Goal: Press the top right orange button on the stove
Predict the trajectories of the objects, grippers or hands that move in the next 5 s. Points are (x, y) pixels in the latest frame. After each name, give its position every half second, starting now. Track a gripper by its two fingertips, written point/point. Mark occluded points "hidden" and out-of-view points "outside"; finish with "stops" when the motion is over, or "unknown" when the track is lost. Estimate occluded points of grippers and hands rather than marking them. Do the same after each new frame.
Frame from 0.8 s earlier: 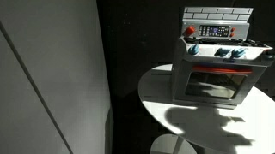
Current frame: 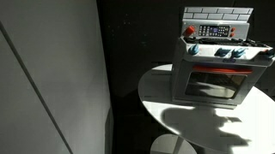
black robot gripper: outside outside outside outside (265, 27)/(273, 29) (256, 26)/(273, 29) (249, 27)/(272, 29) (242, 28)/(265, 30) (237, 29)/(260, 30) (233, 30)/(256, 31) (231, 31)/(254, 31)

